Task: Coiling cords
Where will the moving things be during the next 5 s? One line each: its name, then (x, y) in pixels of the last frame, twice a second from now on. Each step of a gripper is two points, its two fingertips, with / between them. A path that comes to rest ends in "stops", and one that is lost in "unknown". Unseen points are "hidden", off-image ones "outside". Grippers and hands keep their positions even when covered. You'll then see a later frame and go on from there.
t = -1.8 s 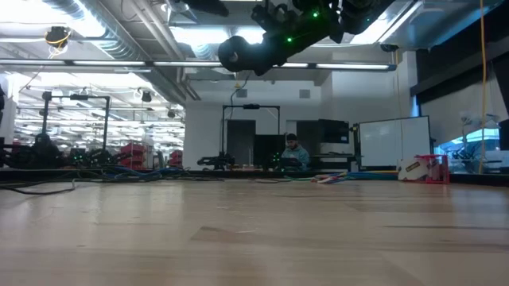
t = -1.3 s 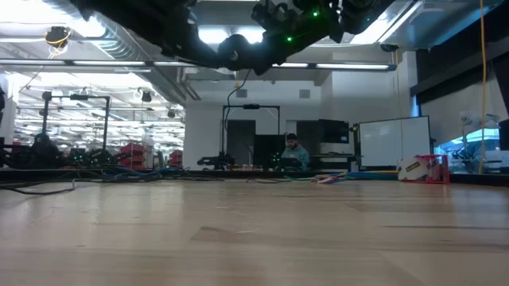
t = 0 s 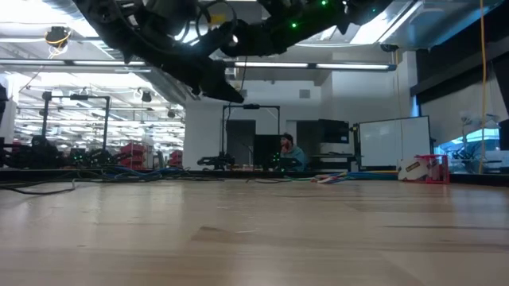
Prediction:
black spool: (235, 38) (239, 37) (239, 42) (239, 47) (239, 53) (239, 57) (238, 59) (237, 60) (237, 63) (238, 62) (244, 59)
thin black cord: (234, 124) (230, 124) (228, 121) (226, 119) (223, 120) (227, 126) (236, 132) (245, 139) (249, 142) (249, 141) (256, 136)
robot's left gripper: (242, 102)/(242, 102) (231, 103)/(231, 103) (215, 73)/(215, 73) (211, 45)/(211, 45) (219, 33)/(219, 33) (219, 36)/(221, 35) (221, 35)/(222, 35) (235, 46)/(235, 46) (232, 53)/(232, 53) (233, 52)/(233, 52) (242, 40)/(242, 40)
robot's right gripper: (241, 53)/(241, 53) (242, 52)/(242, 52) (244, 51)/(244, 51) (248, 61)/(248, 61) (245, 72)/(245, 72) (245, 75)/(245, 75) (239, 74)/(240, 74) (240, 75)/(240, 75) (240, 77)/(241, 77) (268, 64)/(271, 61) (289, 99)/(293, 98)

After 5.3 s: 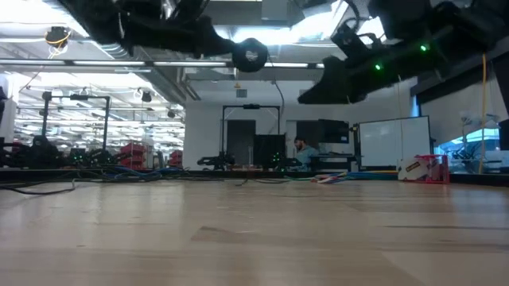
black spool: (250, 55) (247, 68) (247, 69) (247, 64) (246, 60) (246, 60) (246, 60) (246, 57) (243, 44) stops
thin black cord: (266, 130) (271, 136) (274, 138) (271, 135) (268, 133) (269, 133) (270, 133) (269, 131) (260, 125) (265, 126) (266, 126)
robot's left gripper: (240, 49)/(240, 49) (238, 62)/(238, 62) (238, 64)/(238, 64) (236, 53)/(236, 53) (237, 53)/(237, 53) (237, 54)/(237, 54) (237, 54)/(237, 54) (238, 51)/(238, 51) (236, 41)/(236, 41) stops
robot's right gripper: (298, 101)/(303, 101) (300, 99)/(305, 100) (274, 81)/(280, 82) (280, 89)/(289, 90) (289, 103)/(293, 102) (280, 106)/(285, 108) (282, 109)/(284, 109) (283, 61)/(287, 65) (253, 13)/(256, 18) (247, 31)/(249, 33) (248, 35)/(249, 35)

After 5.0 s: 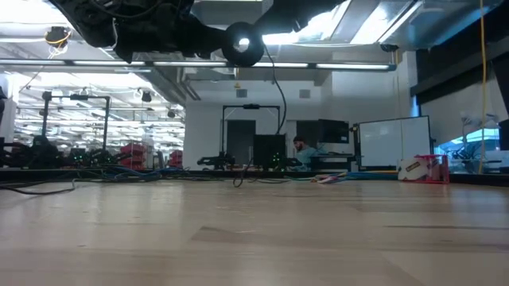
black spool: (243, 45) (248, 44) (254, 44) (257, 43) (254, 42) (252, 40) (249, 37) (244, 34) (249, 47) (251, 59) (249, 63)
thin black cord: (266, 126) (258, 126) (249, 126) (244, 125) (246, 125) (248, 124) (249, 123) (244, 122) (246, 127) (249, 133) (255, 136)
robot's left gripper: (236, 38)/(236, 38) (238, 41)/(237, 40) (220, 67)/(219, 64) (248, 88)/(251, 83) (260, 81)/(264, 72) (263, 75)/(264, 72) (263, 75)/(263, 75) (247, 91)/(247, 91) (228, 69)/(228, 69) (231, 40)/(231, 40) (234, 67)/(235, 66)
robot's right gripper: (248, 35)/(249, 35) (250, 48)/(250, 48) (265, 25)/(265, 24) (267, 41)/(267, 41) (263, 35)/(263, 35) (262, 35)/(262, 35) (260, 34)/(261, 34) (255, 30)/(255, 30) (258, 44)/(258, 43) (260, 54)/(260, 54) (259, 57)/(259, 56)

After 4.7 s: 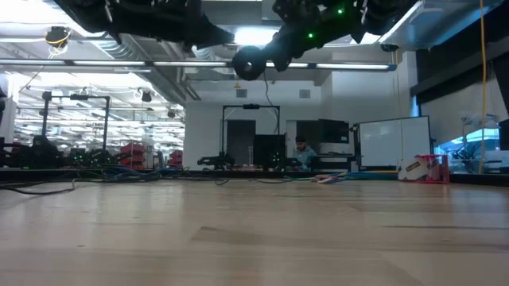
black spool: (249, 63) (250, 63) (250, 63) (248, 62) (246, 62) (243, 67) (241, 75) (239, 82) (242, 86) (239, 83) (238, 82)
thin black cord: (255, 136) (254, 137) (254, 137) (246, 135) (237, 133) (236, 131) (242, 129) (247, 129) (247, 141) stops
robot's left gripper: (234, 40)/(235, 40) (241, 88)/(244, 83) (271, 107)/(275, 99) (269, 108)/(269, 107) (243, 116)/(244, 116) (227, 87)/(227, 87) (228, 58)/(228, 58) (244, 49)/(244, 49) (216, 103)/(217, 103) (219, 132)/(221, 131) (235, 162)/(237, 164)
robot's right gripper: (258, 56)/(258, 56) (259, 56)/(259, 56) (259, 56)/(259, 56) (257, 53)/(257, 53) (256, 54)/(256, 54) (253, 56)/(253, 56) (258, 70)/(258, 70) (249, 80)/(249, 80) (252, 82)/(253, 82) (247, 77)/(247, 77) (248, 78)/(248, 78)

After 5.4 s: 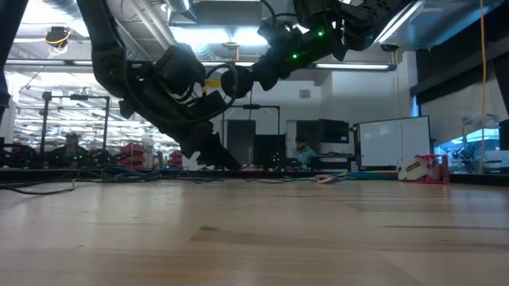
black spool: (237, 82) (237, 82) (237, 82) (237, 80) (238, 75) (241, 73) (243, 74) (240, 84) (238, 95) (238, 104) (237, 105)
thin black cord: (244, 142) (244, 142) (244, 142) (245, 141) (231, 137) (215, 135) (203, 133) (211, 130) (218, 127) (226, 128) (231, 137)
robot's left gripper: (238, 168)/(238, 169) (238, 170)/(239, 171) (238, 172)/(238, 174) (239, 174)/(239, 174) (226, 171)/(226, 171) (204, 125)/(204, 125) (176, 115)/(176, 115) (172, 92)/(172, 92) (199, 52)/(199, 52) (240, 66)/(240, 66) (252, 100)/(252, 100)
robot's right gripper: (248, 78)/(248, 78) (248, 79)/(248, 78) (248, 79)/(248, 78) (247, 76)/(248, 76) (249, 61)/(249, 60) (251, 70)/(251, 69) (251, 61)/(251, 61) (256, 76)/(256, 76) (253, 91)/(254, 91) (243, 92)/(243, 92) (248, 101)/(248, 101)

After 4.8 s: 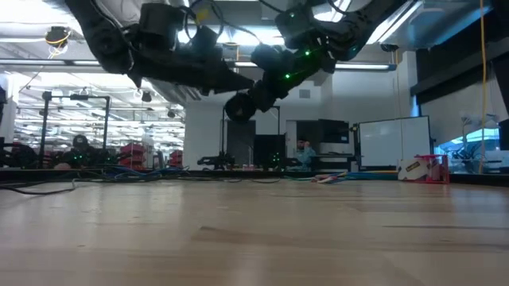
black spool: (240, 108) (233, 100) (223, 91) (231, 68) (250, 75) (241, 89) (237, 96) (238, 115) stops
thin black cord: (232, 133) (230, 141) (230, 138) (231, 133) (222, 136) (221, 131) (222, 135) (218, 138) (222, 147) (227, 156) (227, 156)
robot's left gripper: (255, 97)/(255, 97) (245, 93)/(245, 93) (246, 100)/(246, 100) (233, 125)/(234, 125) (216, 113)/(216, 113) (211, 82)/(211, 82) (221, 92)/(221, 92) (222, 98)/(224, 98) (219, 88)/(221, 87) (206, 119)/(206, 117) (232, 169)/(232, 172)
robot's right gripper: (245, 98)/(245, 98) (244, 96)/(244, 96) (233, 86)/(233, 86) (238, 62)/(238, 62) (262, 71)/(262, 71) (259, 91)/(259, 91) (252, 98)/(252, 98) (252, 116)/(252, 116) stops

